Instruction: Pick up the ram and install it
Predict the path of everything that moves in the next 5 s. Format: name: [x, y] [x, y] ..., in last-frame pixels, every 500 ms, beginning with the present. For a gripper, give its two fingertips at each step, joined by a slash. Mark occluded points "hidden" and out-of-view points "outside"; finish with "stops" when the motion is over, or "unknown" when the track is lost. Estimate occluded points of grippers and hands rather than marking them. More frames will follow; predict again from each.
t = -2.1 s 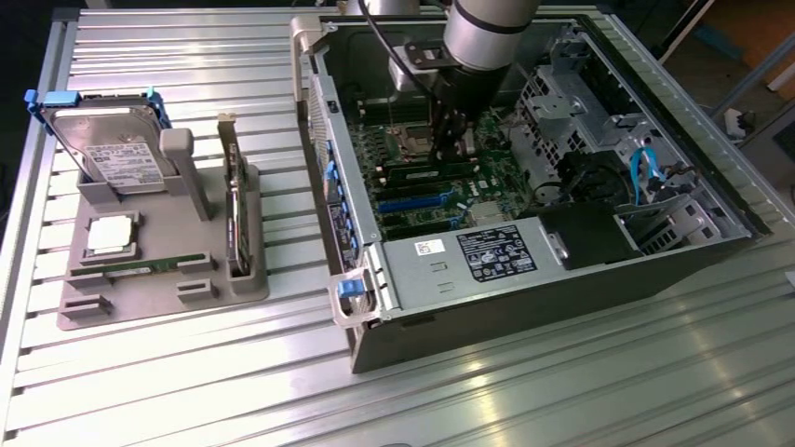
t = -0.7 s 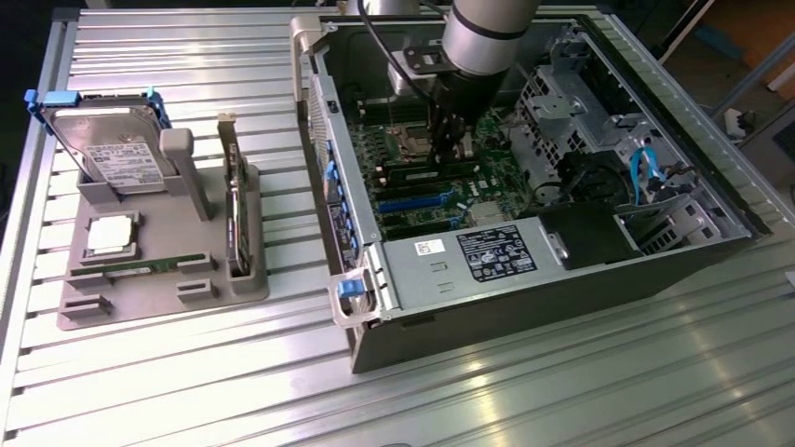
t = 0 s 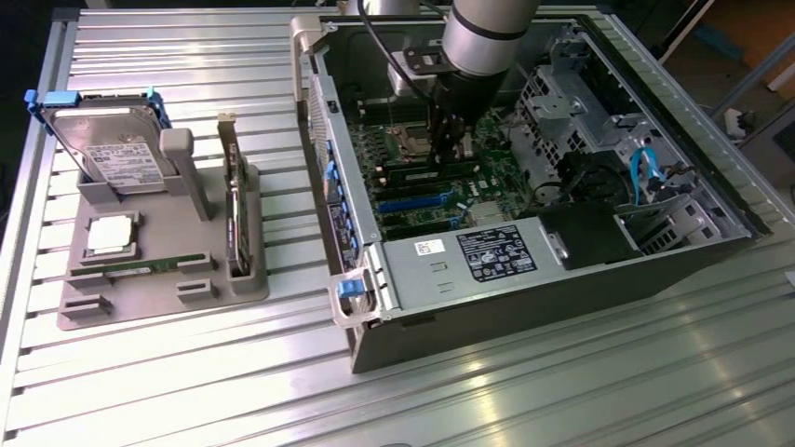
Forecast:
black robot gripper: [434, 169]/[432, 164] [434, 170]/[432, 165] [434, 169]/[432, 164] [434, 168]/[433, 163] [435, 166]/[434, 161] [436, 164]/[434, 159] [436, 163]/[434, 158] [432, 163]/[431, 158] [425, 164]/[424, 159] [418, 165]/[417, 160] [411, 165]/[410, 160]

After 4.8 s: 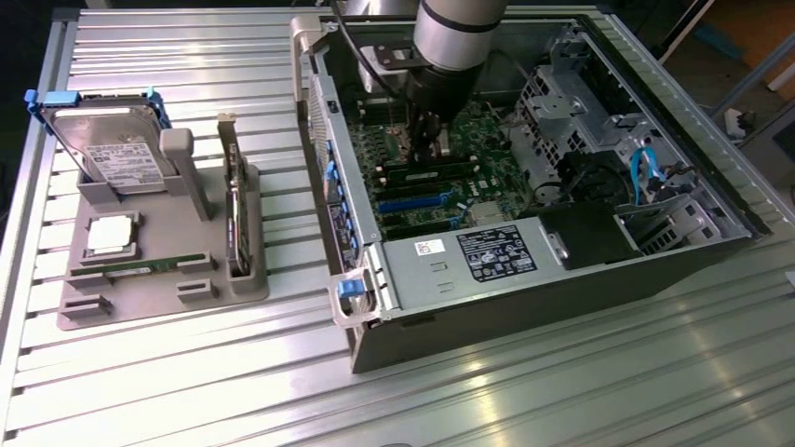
black robot gripper: [414, 165]/[412, 160] [408, 166]/[407, 161] [403, 166]/[401, 161] [399, 167]/[397, 162] stops

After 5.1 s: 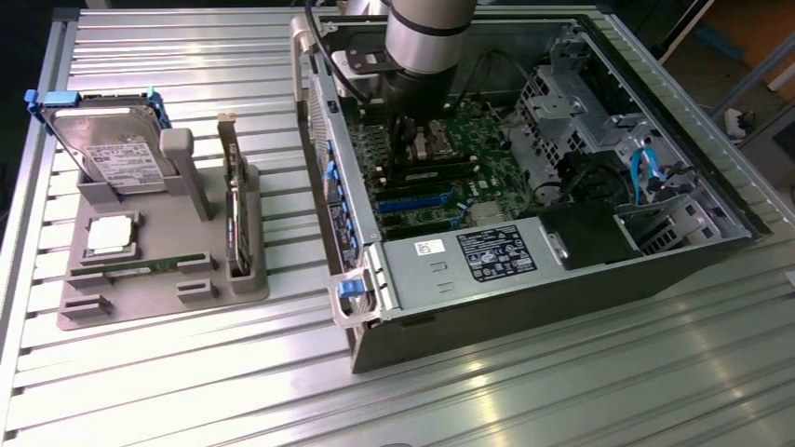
black robot gripper: [395, 171]/[394, 166] [395, 172]/[394, 167] [395, 173]/[394, 168] [395, 174]/[394, 169] [396, 170]/[395, 165] [397, 164]/[395, 159] [397, 159]/[396, 154] [399, 157]/[397, 152] [400, 155]/[399, 150] [408, 155]/[406, 150] [417, 155]/[416, 150]

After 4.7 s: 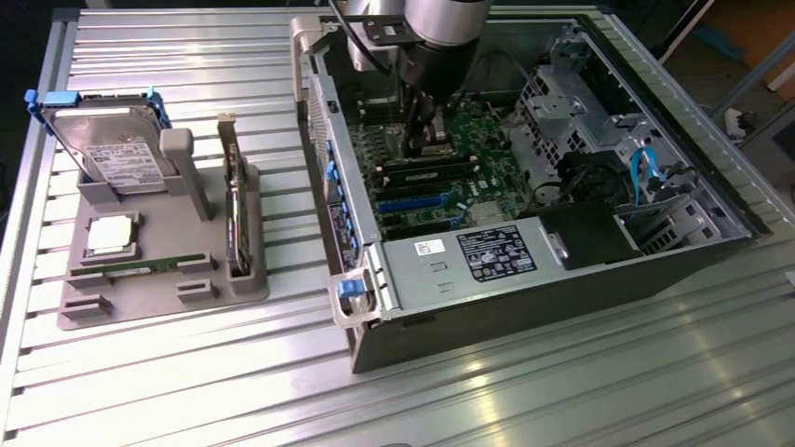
black robot gripper: [411, 155]/[410, 150] [421, 155]/[420, 150] [431, 155]/[430, 150] [440, 154]/[439, 149] [449, 154]/[447, 149] [455, 155]/[454, 150] [462, 155]/[461, 150] [465, 155]/[463, 150] [465, 154]/[464, 149] [467, 150]/[466, 145] [471, 143]/[470, 138]

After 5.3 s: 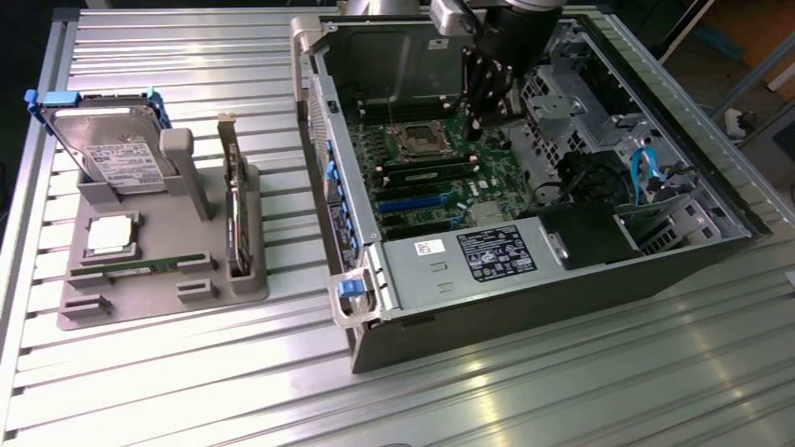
black robot gripper: [473, 139]/[472, 134] [476, 134]/[474, 129] [478, 129]/[477, 124] [480, 124]/[479, 119] stops

